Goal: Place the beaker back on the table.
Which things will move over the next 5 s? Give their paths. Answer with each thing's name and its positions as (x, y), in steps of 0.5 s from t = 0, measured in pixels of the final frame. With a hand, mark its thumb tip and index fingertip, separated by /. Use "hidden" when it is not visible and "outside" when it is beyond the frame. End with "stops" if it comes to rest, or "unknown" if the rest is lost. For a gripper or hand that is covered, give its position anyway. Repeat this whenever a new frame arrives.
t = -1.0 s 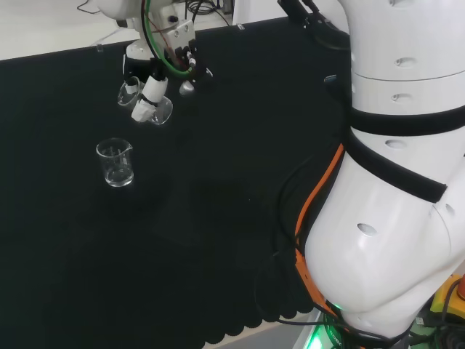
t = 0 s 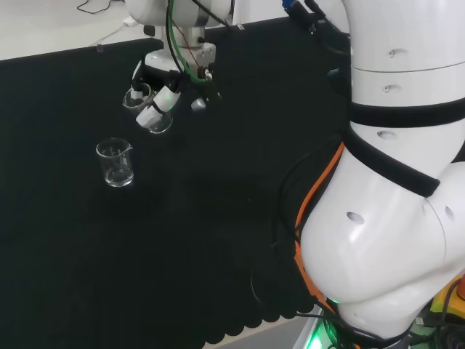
clear glass beaker: (148, 108) (146, 119) (143, 118) (145, 124) (147, 129) (150, 135) (149, 137) (148, 132) stops
white robot hand: (141, 122)/(136, 95) (139, 130)/(134, 105) (137, 129)/(134, 103) (138, 134)/(136, 109) (140, 140)/(139, 114) (142, 145)/(142, 120) (141, 148)/(142, 123) (142, 142)/(138, 116) (145, 140)/(137, 110) (146, 135)/(139, 98) (147, 129)/(142, 90)

